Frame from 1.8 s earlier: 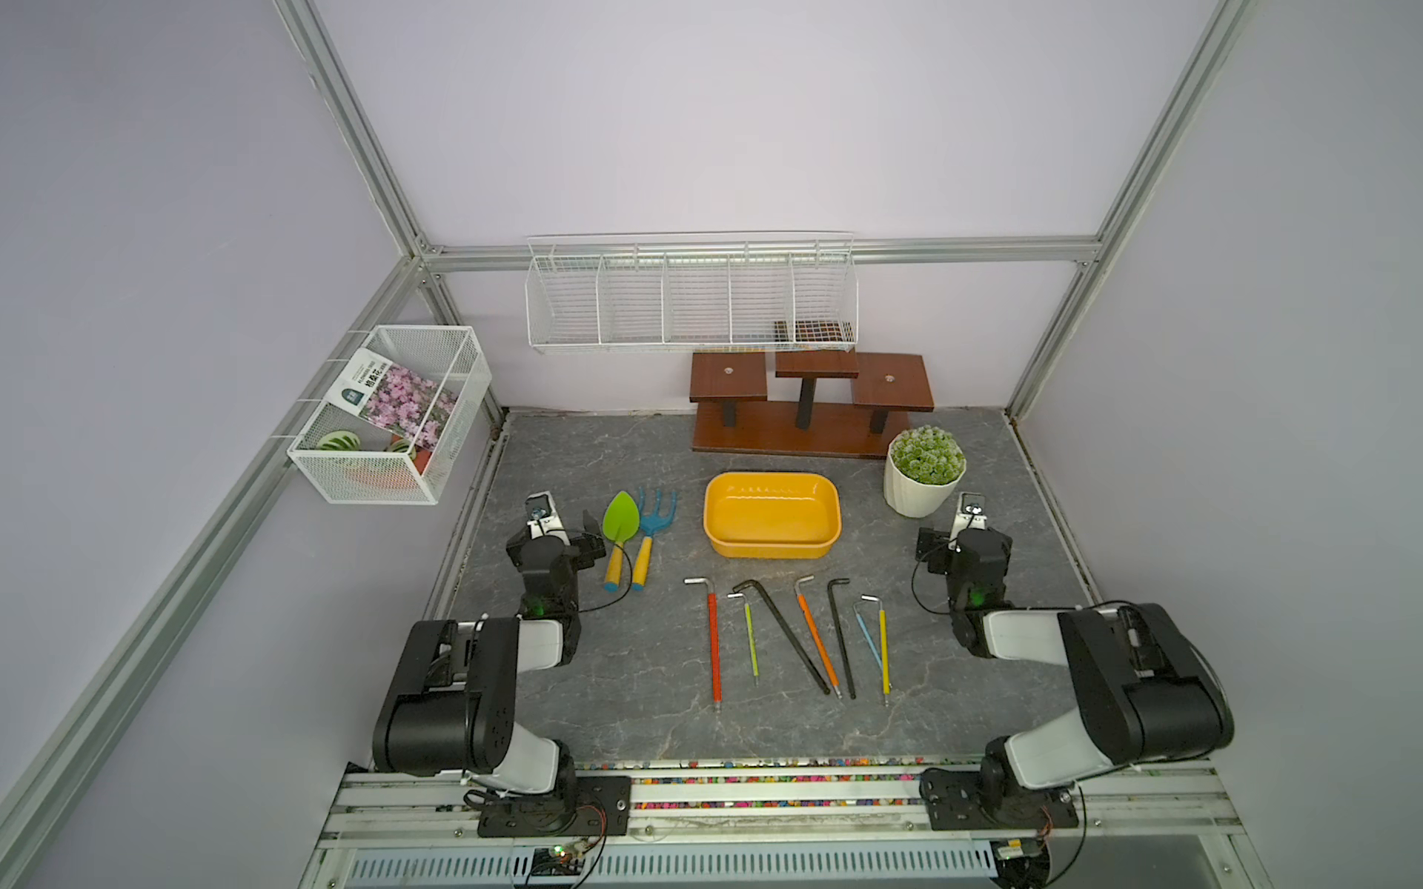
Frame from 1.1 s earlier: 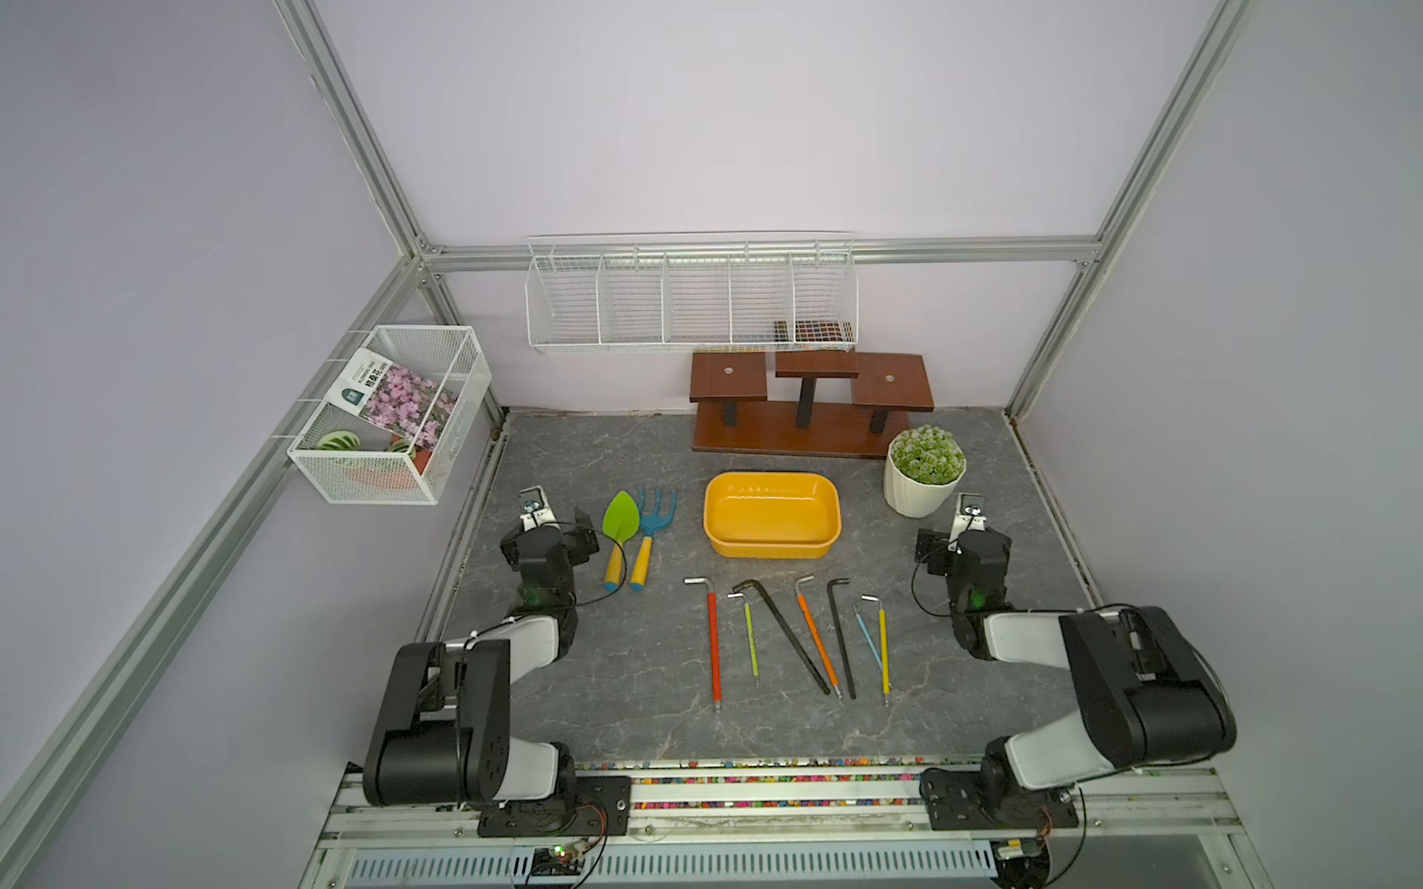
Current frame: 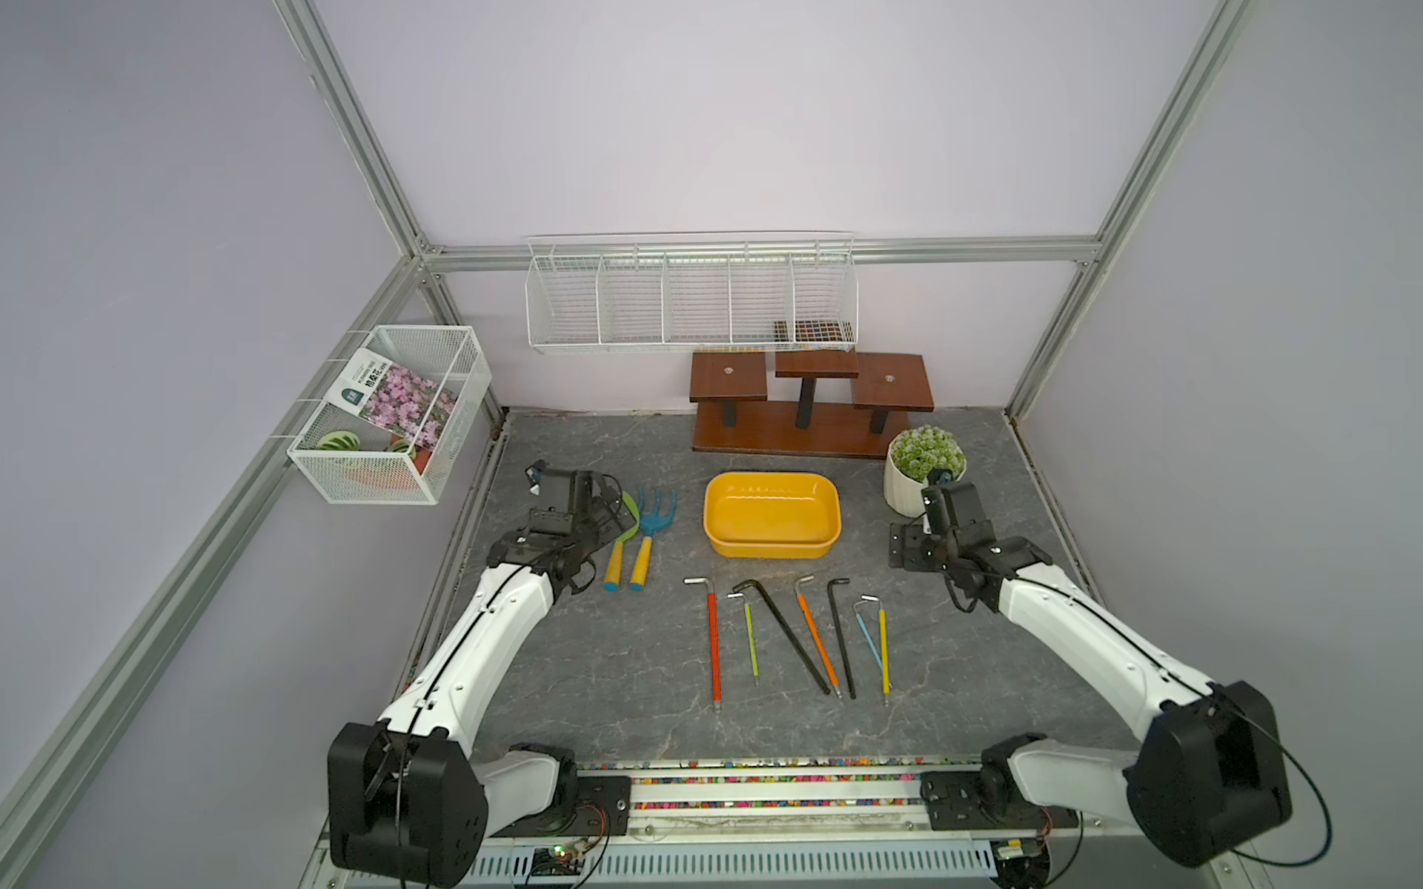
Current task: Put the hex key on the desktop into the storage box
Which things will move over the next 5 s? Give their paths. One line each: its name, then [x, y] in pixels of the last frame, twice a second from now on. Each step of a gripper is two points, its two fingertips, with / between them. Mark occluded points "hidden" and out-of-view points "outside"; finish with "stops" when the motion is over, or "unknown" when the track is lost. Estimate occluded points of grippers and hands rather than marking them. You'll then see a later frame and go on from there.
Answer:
yellow hex key: [883, 649] [883, 649] [883, 649] [883, 649] [884, 650] [885, 651] [890, 635] [894, 599] [859, 549] [822, 515] [791, 497]
robot's left gripper: [568, 539]/[617, 507] [610, 562]/[660, 534] [618, 564]/[667, 537] [617, 563]/[666, 536] [624, 568]/[671, 540] [616, 563]/[665, 536] [613, 545]/[663, 518] [643, 495]/[693, 477] [647, 477]/[695, 462] [629, 490]/[678, 474] [634, 493]/[681, 477]
robot's right gripper: [892, 538]/[943, 542] [864, 596]/[903, 595] [869, 630]/[906, 633] [873, 641]/[907, 645] [871, 636]/[895, 640] [878, 637]/[886, 638] [887, 627]/[891, 627] [885, 582]/[889, 581] [848, 531]/[852, 530] [812, 502]/[815, 500] [772, 485]/[774, 483]

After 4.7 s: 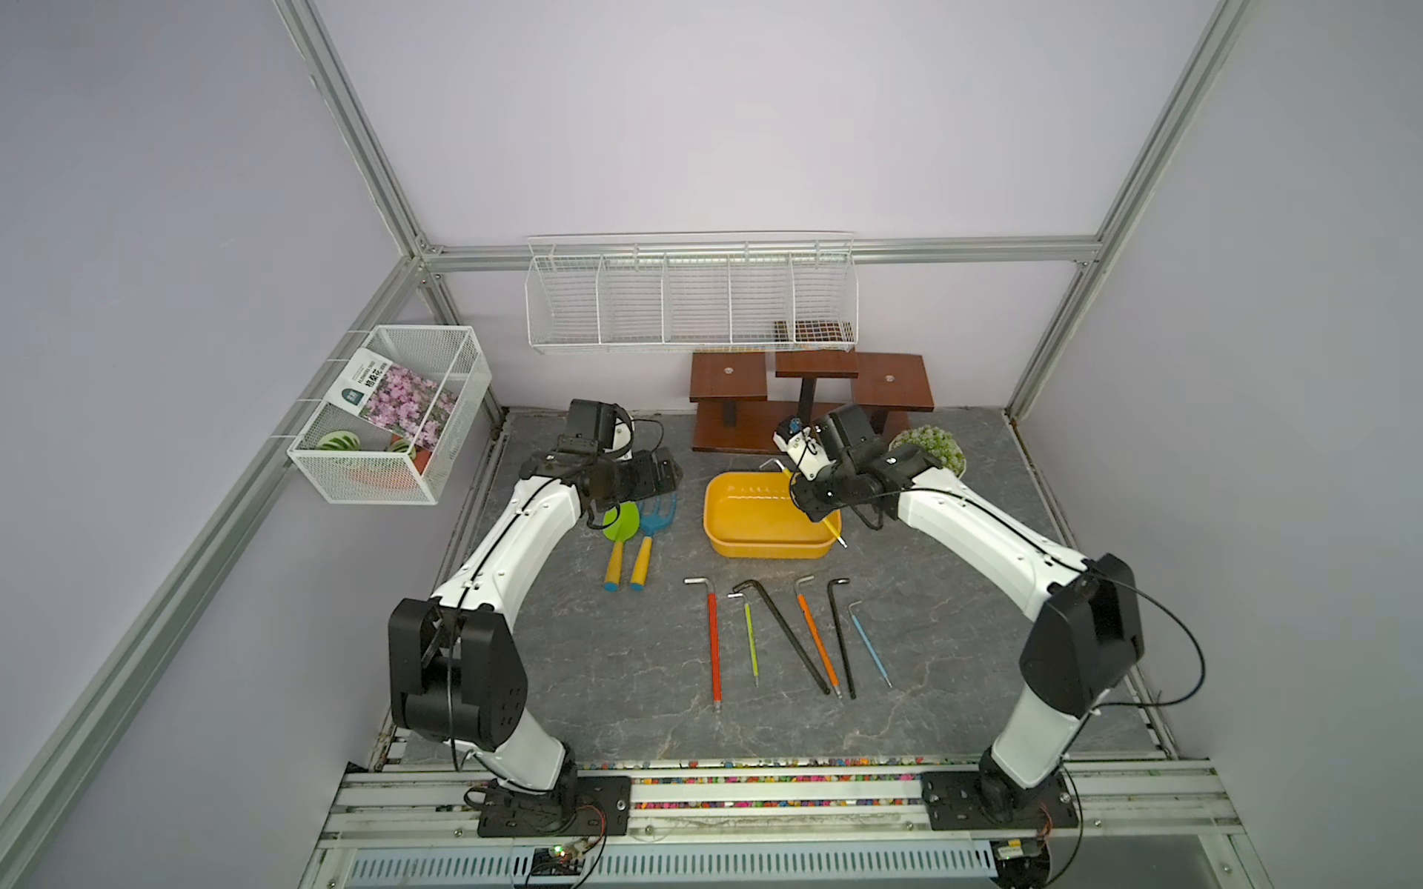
yellow hex key: [807, 502] [780, 493] [774, 502] [772, 517] stops
robot's left gripper: [632, 490]/[680, 475] [635, 493]/[682, 477] [636, 493]/[683, 477] [636, 493]/[683, 478] [634, 492]/[681, 477] [626, 494]/[674, 476] [639, 512]/[690, 502] [637, 518]/[688, 510] stops
robot's right gripper: [795, 491]/[797, 489] [765, 482]/[768, 480] [760, 495]/[762, 492] [757, 502]/[762, 495] [762, 500]/[781, 480] [807, 521]/[844, 506] [841, 580]/[879, 573] [850, 598]/[885, 594] [852, 613]/[887, 611] [846, 623]/[879, 622] [851, 626]/[872, 625]

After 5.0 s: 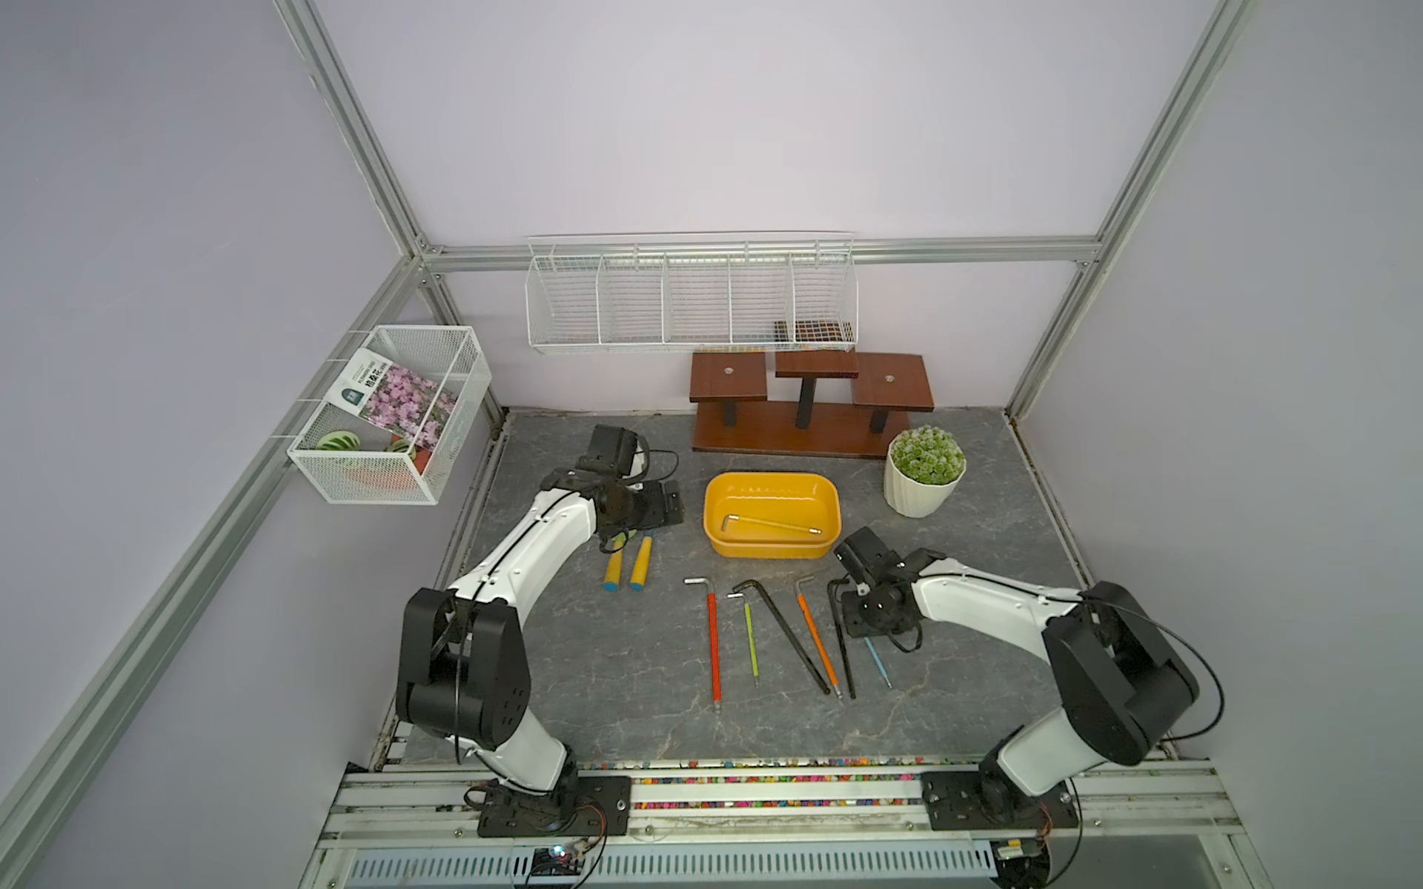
blue hex key: [872, 645] [871, 643] [877, 634] [869, 608] [840, 560] [800, 509] [788, 503] [777, 506] [765, 512] [755, 520] [751, 527]
robot's left gripper: [632, 523]/[682, 511] [631, 523]/[682, 511] [630, 522]/[680, 510] [629, 486]/[678, 471] stops
robot's right gripper: [851, 625]/[870, 625] [859, 622]/[863, 622] [865, 606]/[868, 606] [860, 585]/[862, 585] [818, 527]/[821, 526] [785, 492]/[787, 491] [771, 492]/[773, 491] [757, 491]/[759, 490] [747, 502]/[749, 501] [735, 510]/[738, 507] [740, 526]/[753, 515]

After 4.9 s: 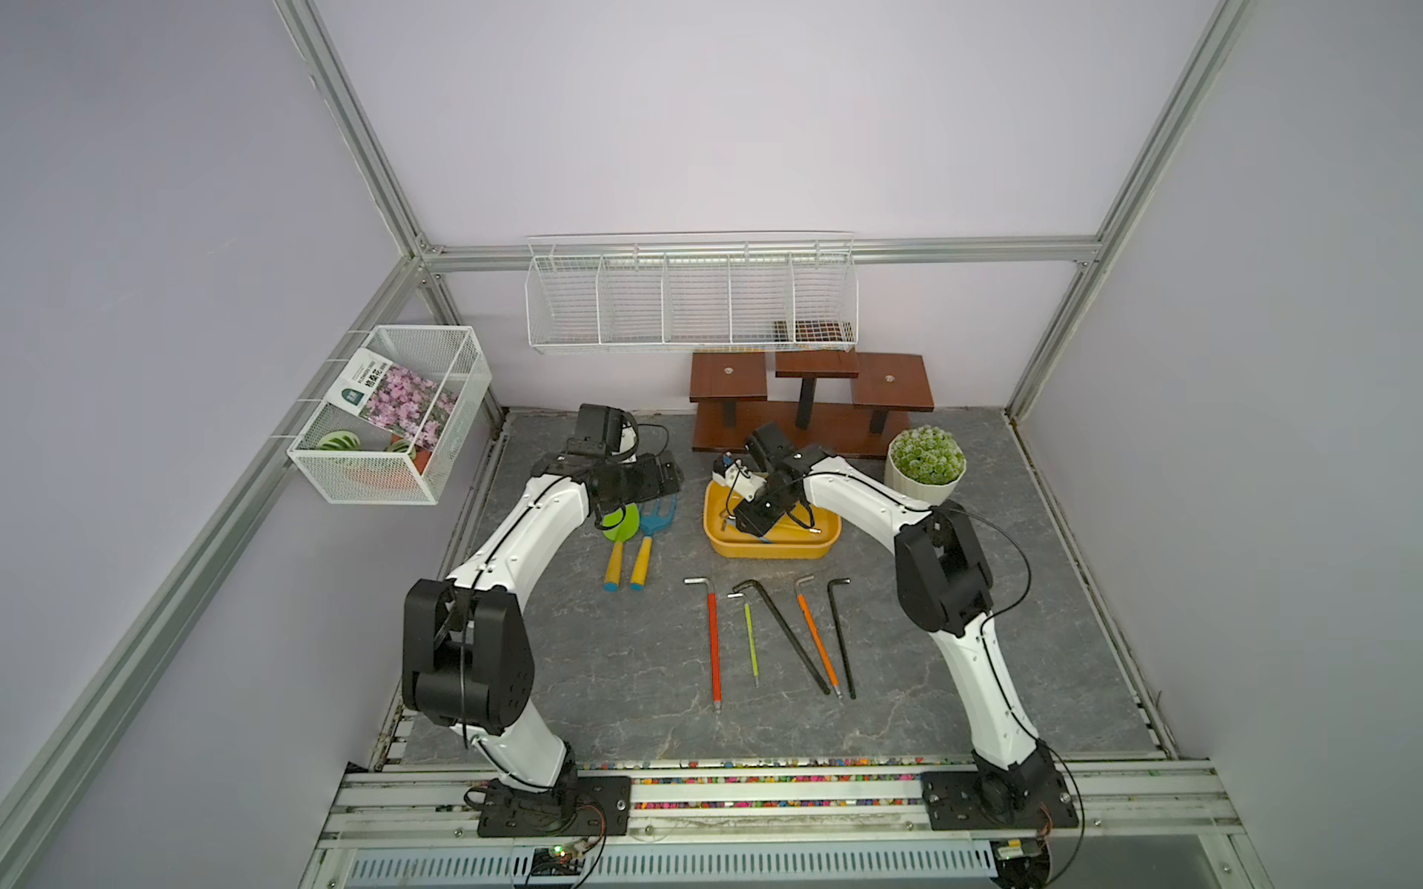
black hex key: [840, 636] [840, 636] [840, 636] [840, 636] [840, 636] [847, 645] [863, 629] [858, 611] [857, 604] [858, 598] [845, 581]
robot's right gripper: [736, 526]/[747, 515] [766, 519]/[783, 507] [823, 567]/[846, 560] [847, 613]/[872, 610] [829, 631]/[852, 628] [836, 629]/[839, 629] [849, 606]/[851, 606] [839, 589]/[841, 588] [835, 582]/[838, 581] [839, 578]/[842, 577] [827, 563]/[829, 561]

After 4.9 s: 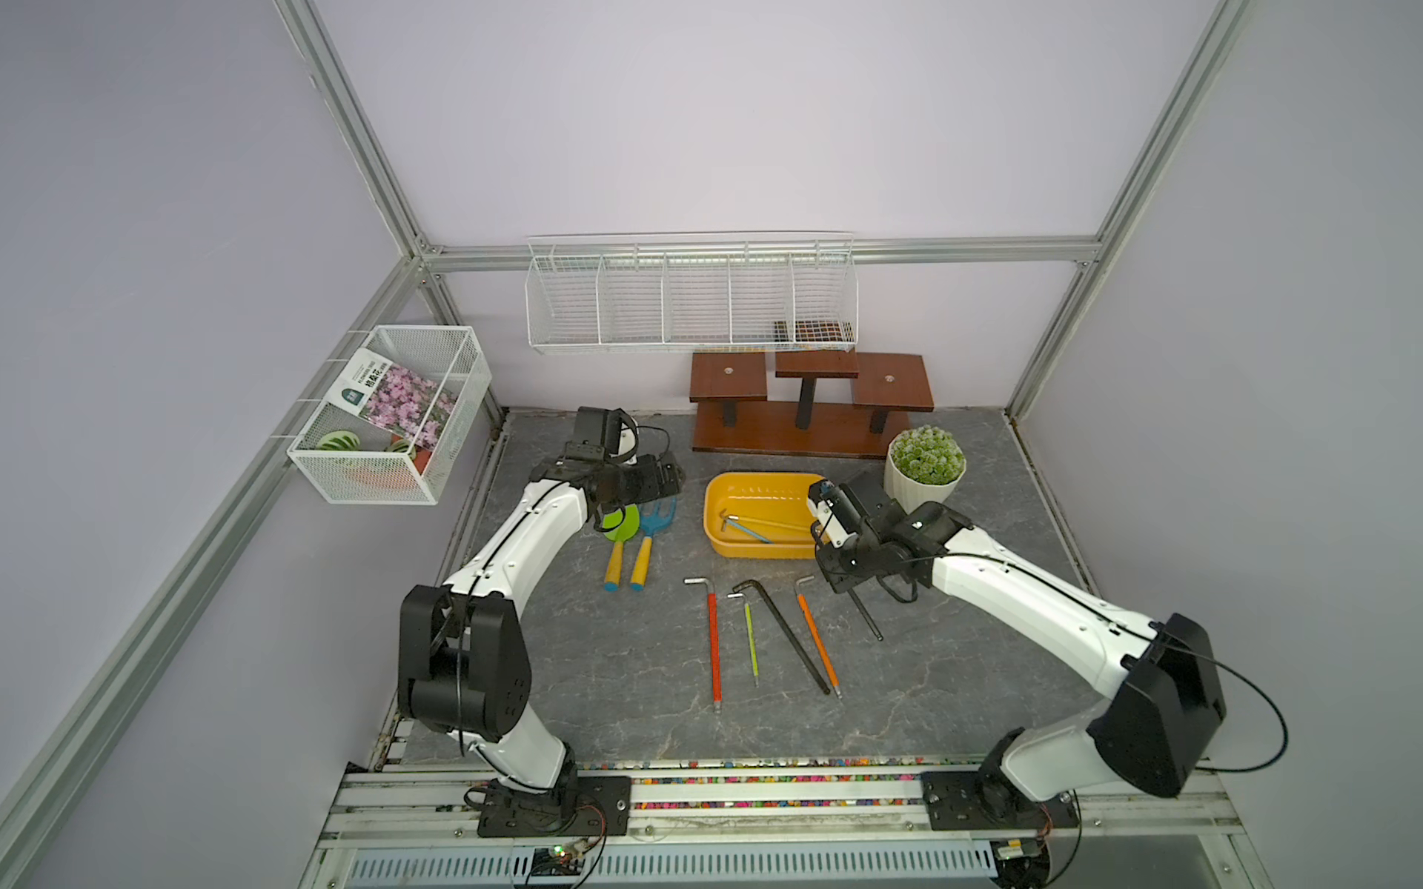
black hex key: [847, 582] [832, 570] [808, 552] [796, 536] [779, 525] [765, 519] [757, 521] stops
robot's right gripper: [828, 564]/[830, 563] [816, 555]/[818, 553] [792, 540]/[794, 539] [778, 523]/[780, 521] [768, 514]/[770, 512] [750, 513]/[752, 511] [745, 520]/[746, 519] [739, 526]/[748, 516] [765, 498]/[780, 485] [807, 541]/[826, 531] [810, 581]/[829, 571]

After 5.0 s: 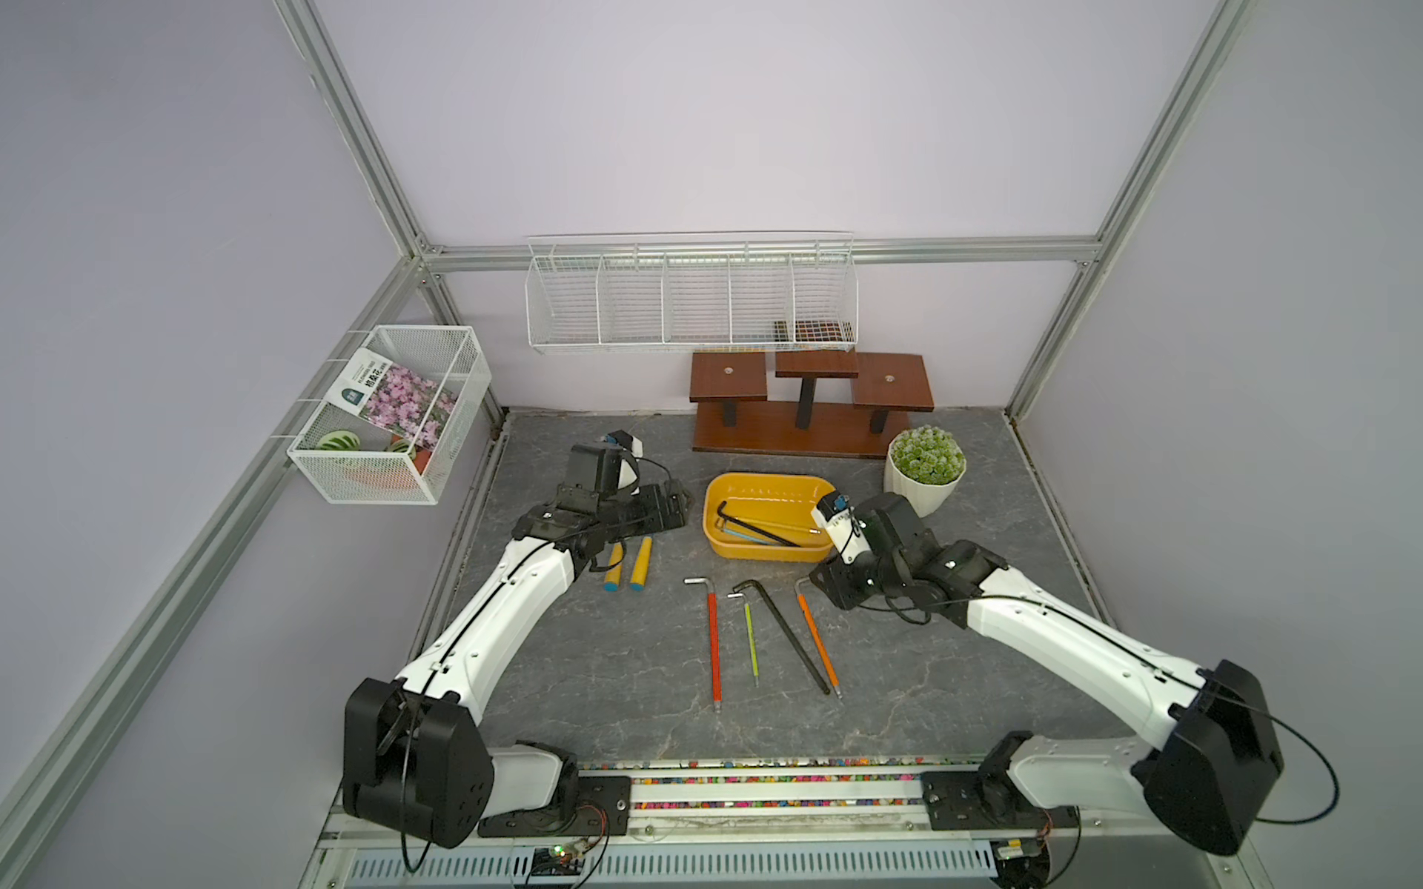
orange hex key: [816, 636] [816, 636] [816, 636] [816, 636] [816, 636] [816, 636] [827, 636] [836, 630] [840, 620] [825, 587] [814, 560]
robot's right gripper: [809, 578]/[828, 568] [825, 606]/[845, 598] [821, 625]/[841, 618] [814, 637]/[835, 632] [802, 638]/[823, 632] [802, 634]/[820, 629] [818, 635]/[822, 633] [825, 624]/[830, 622] [825, 613]/[830, 611] [816, 585]/[821, 582] [798, 545]/[803, 542]

